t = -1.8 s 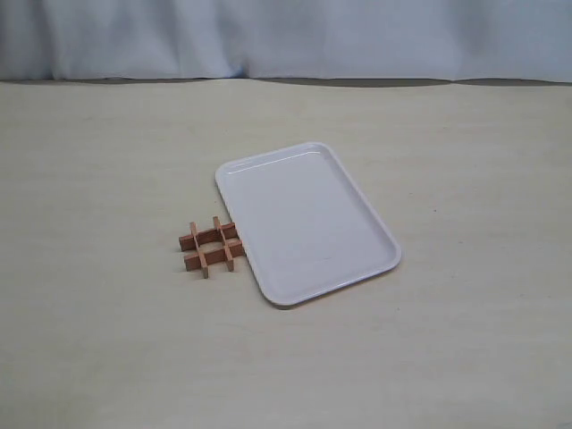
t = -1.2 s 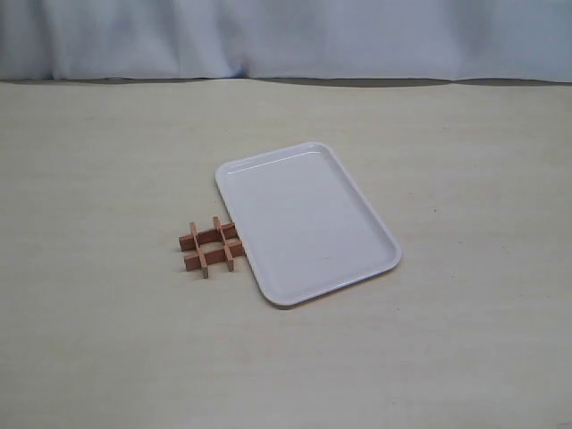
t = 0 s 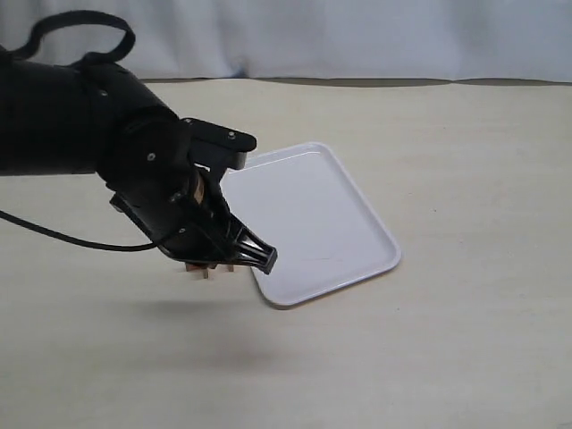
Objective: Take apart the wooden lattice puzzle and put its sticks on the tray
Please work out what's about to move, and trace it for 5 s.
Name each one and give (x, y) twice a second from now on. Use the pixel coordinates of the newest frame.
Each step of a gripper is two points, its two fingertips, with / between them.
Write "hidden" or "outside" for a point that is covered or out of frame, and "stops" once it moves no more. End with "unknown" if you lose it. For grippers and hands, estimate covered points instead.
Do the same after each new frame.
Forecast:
notched wooden stick: (214, 256) (214, 256) (214, 256) hidden hidden hidden (206, 265) hidden hidden hidden (198, 231)
notched wooden stick: (199, 249) (199, 249) (199, 249) (199, 249) (199, 249) hidden (191, 257) (184, 257) (183, 248) (183, 237) (183, 226)
notched wooden stick: (223, 243) hidden (223, 243) hidden hidden hidden hidden (206, 256) (206, 245) (206, 232) (206, 219)
robot's left gripper: (214, 260)/(214, 260) (212, 264)/(252, 276) (224, 260)/(258, 264) (221, 270)/(254, 274) (226, 270)/(257, 273) (234, 268)/(245, 270) (211, 276)/(211, 276) (198, 278)/(199, 278) (179, 276)/(218, 286) (183, 218)/(218, 240) (154, 199)/(178, 227)

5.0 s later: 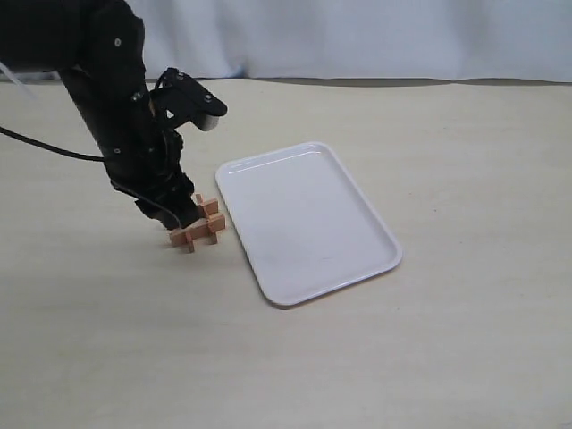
notched wooden stick: (198, 231) (198, 231) (198, 231) (204, 221) (235, 170) (271, 147) (295, 172) (293, 197) stops
robot's left gripper: (154, 199)/(178, 227) (167, 226)/(185, 255) (169, 225)/(185, 254) (176, 244)/(180, 251) (173, 213)/(175, 217) (270, 176)/(273, 178) (265, 183)/(277, 194) (151, 157)/(183, 187) (142, 203)/(166, 224) (151, 219)/(174, 239) (165, 232)/(168, 235)

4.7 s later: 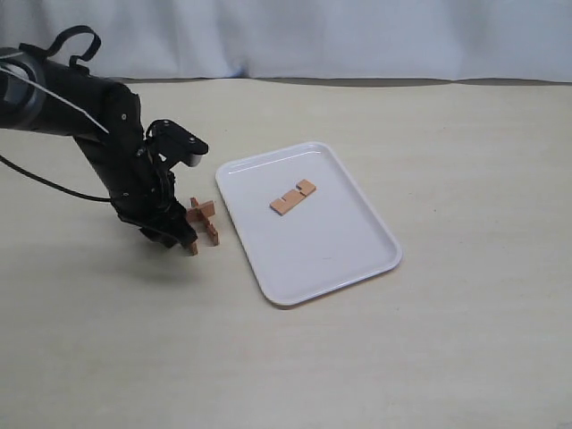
notched wooden stick: (188, 217) (183, 205) (268, 152) (311, 153) (326, 190) (342, 227) (348, 242) stops
notched wooden stick: (182, 230) (183, 227) (183, 227) (183, 227) (183, 227) (183, 227) (183, 227) (183, 227) (183, 227) (183, 227) (168, 237)
robot's left gripper: (155, 225)/(175, 244) (162, 227)/(165, 229) (225, 162)/(228, 164) (340, 212)/(344, 215) (329, 230)/(334, 233) (315, 205)/(353, 230) (141, 160)/(176, 171) (147, 200)/(182, 204) (154, 208)/(187, 211) (157, 219)/(191, 221) (171, 219)/(179, 220)

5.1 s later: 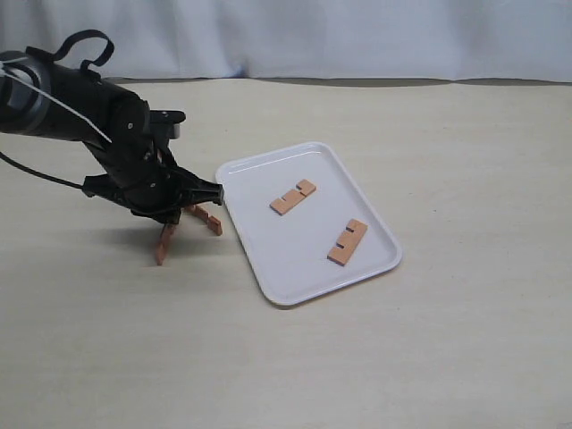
notched wooden stick: (165, 240) (240, 166) (310, 222) (326, 234) stops
notched wooden stick: (202, 214) (202, 214) (202, 214) (202, 214) (202, 214) (202, 215) (202, 215) (216, 120) (293, 184) (294, 208) (302, 211)
robot's left gripper: (173, 219)/(177, 219) (251, 145)/(255, 146) (335, 195)/(347, 198) (273, 146)/(322, 166) (173, 178)/(225, 192) (177, 203)/(228, 208) (189, 217)/(218, 220) (226, 120)/(228, 120) (302, 185)/(304, 185) (290, 200)/(314, 210) (267, 157)/(307, 177)

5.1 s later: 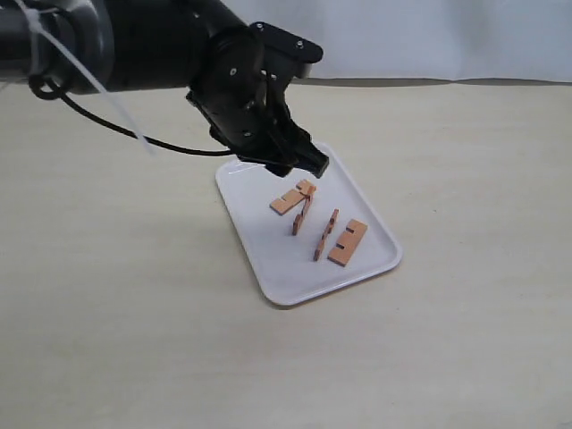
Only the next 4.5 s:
robot's left gripper: (254, 147)/(292, 169) (111, 191)/(111, 191) outside outside outside outside outside outside stops

